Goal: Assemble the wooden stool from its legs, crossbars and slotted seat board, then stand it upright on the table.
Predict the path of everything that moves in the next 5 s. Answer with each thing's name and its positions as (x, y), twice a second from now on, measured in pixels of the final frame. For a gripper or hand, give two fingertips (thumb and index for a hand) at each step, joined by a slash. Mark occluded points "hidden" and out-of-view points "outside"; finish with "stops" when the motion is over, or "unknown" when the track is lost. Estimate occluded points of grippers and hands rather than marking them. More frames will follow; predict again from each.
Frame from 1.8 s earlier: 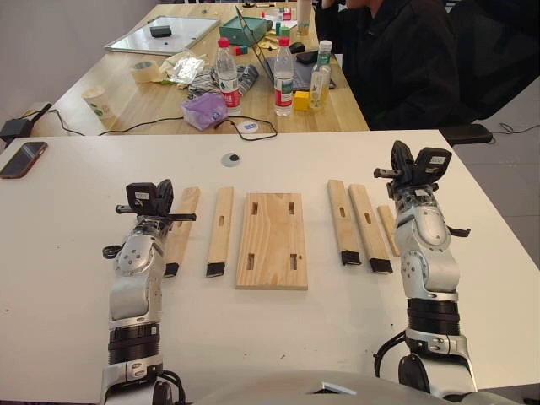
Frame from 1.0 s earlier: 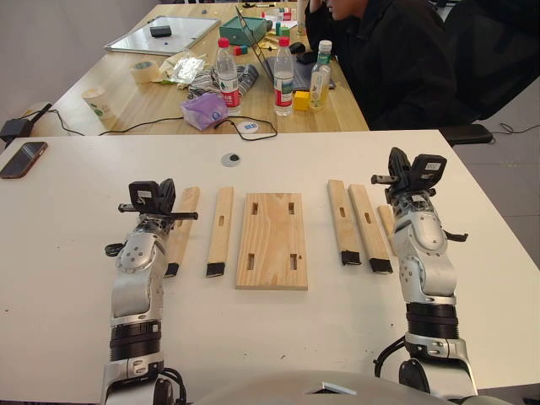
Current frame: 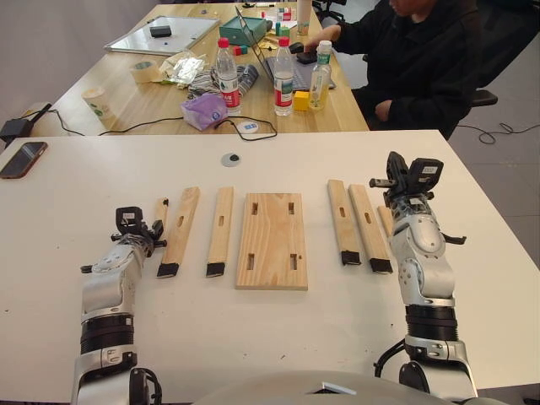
short wooden crossbar with black tape mark: (158, 222) (158, 222) (156, 215) (155, 208) (197, 176) (250, 138) (297, 111) (323, 127) (348, 144) (366, 163) (370, 184)
black smartphone: (308, 57) (368, 75) (365, 87) (363, 99) stops
left gripper: (142, 221)/(160, 221) (143, 223)/(162, 223) (144, 220)/(160, 220) (144, 217)/(159, 217) (183, 188)/(198, 192) (231, 152)/(248, 160) (267, 122)/(285, 133) (251, 114)/(274, 123) (236, 106)/(262, 113) (224, 100)/(253, 108) (221, 99)/(249, 109)
right gripper: (391, 153)/(395, 152) (391, 153)/(395, 152) (392, 153)/(396, 152) (394, 153)/(398, 153) (367, 140)/(369, 132) (334, 123)/(333, 106) (312, 111)/(310, 88) (335, 120)/(335, 104) (358, 129)/(361, 119) (374, 146)/(379, 139) (378, 170)/(382, 163)
human hand on the left: (307, 47)/(302, 51) (370, 69)/(364, 78) (366, 81)/(360, 88) (362, 92)/(356, 98) stops
human hand on the right: (377, 107)/(377, 115) (365, 94)/(362, 100) (365, 95)/(360, 103) (365, 96)/(359, 106) (365, 97)/(359, 107) stops

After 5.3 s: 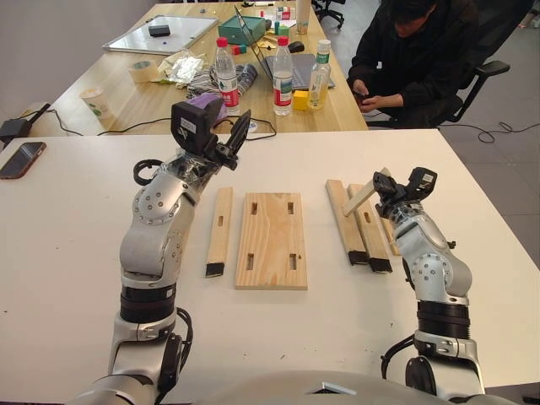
short wooden crossbar with black tape mark: (366, 192) (360, 198) (340, 203) (324, 200) (324, 199) (323, 198) (321, 197) (319, 196) (322, 192) (332, 181) (352, 112)
slotted wooden leg with black tip: (346, 222) (351, 226) (327, 226) (323, 221) (323, 221) (323, 220) (321, 219) (320, 217) (319, 215) (324, 205) (320, 140)
left gripper: (223, 100)/(251, 110) (225, 100)/(254, 109) (376, 126)/(391, 137) (358, 113)/(363, 116) (355, 136)/(360, 139) (348, 151)/(353, 155) (338, 162)/(343, 165) (328, 169)/(334, 172) (313, 124)/(318, 127) (282, 80)/(287, 81) (252, 82)/(259, 85)
right gripper: (374, 179)/(378, 172) (360, 186)/(368, 182) (335, 196)/(344, 192) (321, 192)/(332, 186) (315, 196)/(329, 182) (315, 201)/(328, 186) (317, 207)/(330, 196) (318, 216)/(331, 207) (319, 228)/(333, 220) (327, 225)/(339, 219) (325, 178)/(341, 172)

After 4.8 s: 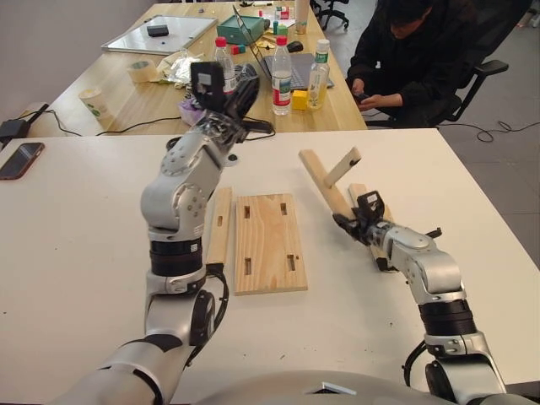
short wooden crossbar with black tape mark: (343, 167) (367, 30) (337, 51) (298, 45) (268, 103) (276, 184) (276, 215) (280, 217) (285, 215) (283, 223) (282, 228)
slotted wooden leg with black tip: (332, 193) (301, 59) (256, 83) (231, 80) (208, 115) (226, 182) (231, 212) (236, 215) (241, 214) (237, 222) (235, 226)
left gripper: (253, 77)/(258, 78) (250, 90)/(260, 97) (257, 70)/(267, 73) (225, 44)/(232, 43) (213, 85)/(219, 91) (238, 164)/(246, 180) (244, 195)/(251, 213) (248, 198)/(255, 217) (253, 197)/(260, 217) (251, 208)/(256, 229) (250, 216)/(254, 238)
right gripper: (333, 215)/(346, 209) (312, 123)/(332, 117) (296, 164)/(313, 148) (290, 197)/(299, 175) (289, 249)/(295, 218) (302, 285)/(304, 248) (313, 270)/(319, 237) (325, 235)/(333, 209) (336, 196)/(346, 179) (341, 183)/(345, 175) (342, 176)/(344, 173)

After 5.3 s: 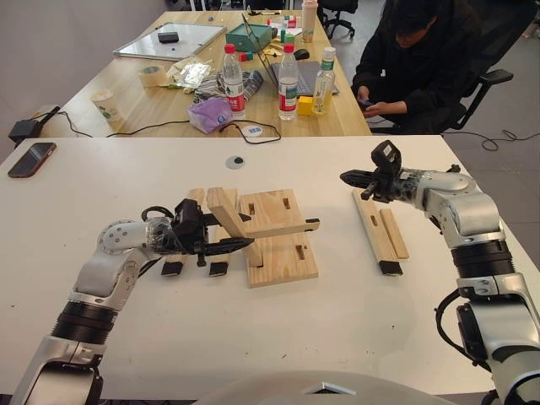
short wooden crossbar with black tape mark: (283, 229) (284, 228) (289, 232) (294, 239) (294, 239) (294, 239) (294, 239) (294, 238) stops
slotted wooden leg with black tip: (235, 227) (237, 225) (240, 231) (244, 241) (244, 241) (244, 241) (244, 241) (244, 240) (246, 238) stops
left gripper: (251, 218)/(255, 240) (253, 217)/(256, 239) (252, 239)/(256, 262) (237, 232)/(245, 253) (246, 160)/(257, 170) (291, 156)/(297, 160) (298, 175)/(302, 180) (277, 173)/(281, 177) (222, 177)/(226, 180) (177, 184)/(180, 186) (169, 206)/(175, 207)
right gripper: (340, 177)/(342, 174) (341, 181)/(342, 177) (337, 184)/(339, 181) (334, 186)/(335, 183) (338, 186)/(340, 183) (332, 195)/(334, 192) (315, 210)/(318, 207) (325, 205)/(328, 202) (360, 180)/(362, 177) (389, 163)/(392, 160) (397, 170)/(399, 167)

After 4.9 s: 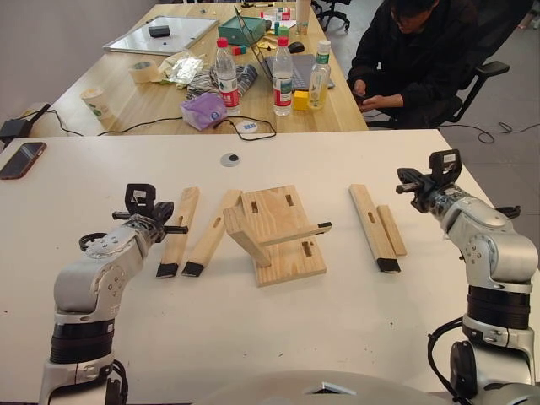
slotted wooden leg with black tip: (179, 232) (178, 232) (176, 208) (185, 97) (251, 49) (292, 65) (311, 82) (328, 90) (332, 87) (361, 108) (353, 180)
left gripper: (170, 202)/(174, 203) (166, 223)/(179, 224) (161, 219)/(182, 219) (174, 110)/(196, 111) (257, 13)/(268, 16) (289, 64)/(301, 71) (297, 103)/(312, 118) (297, 123)/(312, 146) (282, 87)/(295, 108) (227, 52)/(241, 60) (232, 116)/(239, 120)
right gripper: (397, 171)/(400, 168) (394, 167)/(396, 164) (385, 159)/(388, 156) (361, 113)/(366, 110) (354, 0)/(361, 1) (337, 0)/(330, 6) (333, 4)/(322, 17) (315, 21)/(303, 35) (312, 38)/(311, 38) (335, 90)/(341, 76) (332, 168)/(337, 155)

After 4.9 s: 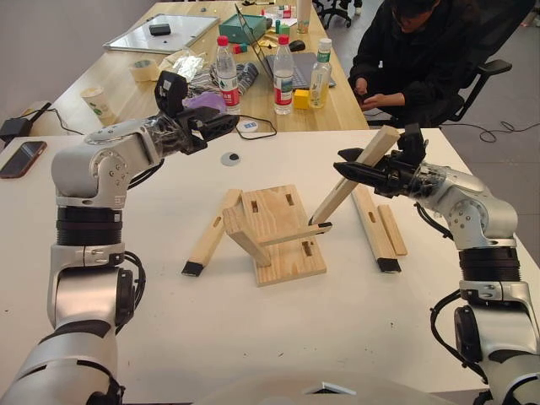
short wooden crossbar with black tape mark: (295, 235) (295, 236) (295, 238) (298, 236) (301, 233) (304, 231) (304, 232) (301, 230) (296, 227) (292, 224) (289, 222)
slotted wooden leg with black tip: (247, 236) (246, 237) (245, 238) (248, 233) (251, 227) (254, 222) (254, 222) (252, 220) (249, 218) (246, 215) (244, 213)
slotted wooden leg with black tip: (354, 177) (349, 191) (344, 205) (346, 206) (347, 207) (348, 208) (347, 208) (345, 208) (342, 208) stops
slotted wooden seat board: (282, 235) (282, 235) (283, 235) (287, 233) (292, 231) (296, 229) (296, 229) (295, 228) (293, 226) stops
left gripper: (232, 115)/(239, 119) (234, 120)/(241, 124) (235, 126)/(243, 130) (260, 156)/(266, 166) (284, 186)/(290, 201) (309, 216)/(313, 237) (303, 220)/(305, 237) (298, 220)/(299, 235) (293, 217)/(295, 232) (289, 214)/(291, 229) (287, 213)/(289, 227)
right gripper: (333, 165)/(338, 152) (328, 184)/(330, 168) (322, 203)/(321, 184) (324, 206)/(324, 185) (325, 208)/(327, 186) (327, 211)/(329, 187) (327, 212)/(328, 189) (325, 213)/(325, 190) (321, 213)/(321, 191) stops

